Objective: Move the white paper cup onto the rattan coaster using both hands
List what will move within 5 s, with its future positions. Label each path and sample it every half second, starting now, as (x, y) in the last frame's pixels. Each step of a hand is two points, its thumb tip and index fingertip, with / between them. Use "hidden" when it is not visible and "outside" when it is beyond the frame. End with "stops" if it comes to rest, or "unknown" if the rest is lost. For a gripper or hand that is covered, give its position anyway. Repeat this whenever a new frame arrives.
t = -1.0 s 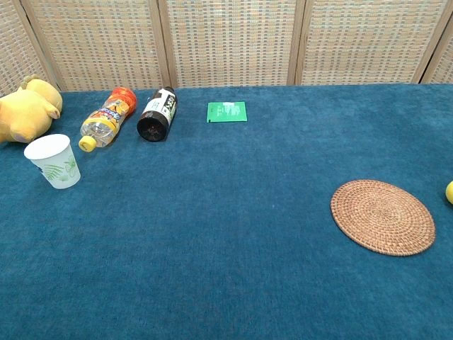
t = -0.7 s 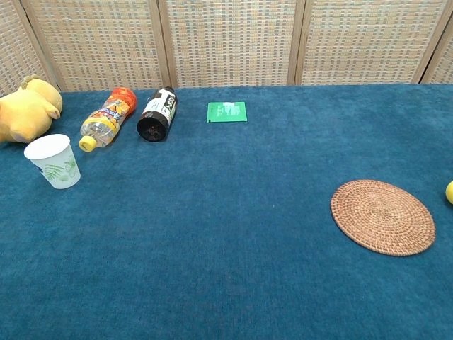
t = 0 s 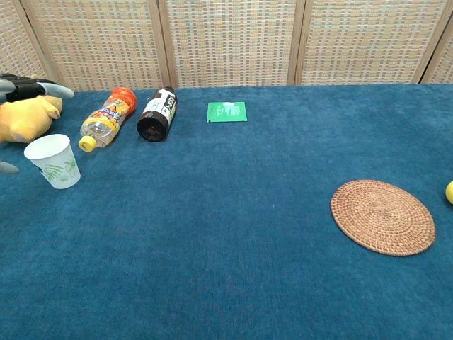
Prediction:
white paper cup: (54, 161) (54, 161) (53, 162) (82, 145) (194, 152) (250, 189) (256, 203) stops
left robot hand: (17, 171)/(72, 94) (50, 173)/(96, 113) (48, 174)/(67, 144) (77, 158)/(95, 127) (185, 167)/(211, 137) (235, 201)/(271, 168) (218, 194)/(289, 131) (103, 128)/(154, 42) outside outside outside
right robot hand: outside outside outside outside outside outside outside outside outside (365, 198)/(292, 119) (296, 219)/(233, 154)

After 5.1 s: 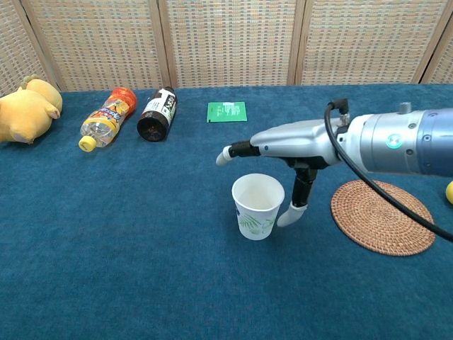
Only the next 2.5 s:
white paper cup: (258, 205) (256, 210) (316, 181) (396, 207) (396, 193) (397, 193)
right robot hand: (279, 224)/(218, 163) (260, 220)/(238, 188) (316, 185)/(301, 161) (397, 210)/(378, 188) (410, 210)/(364, 172) (434, 180)/(369, 106)

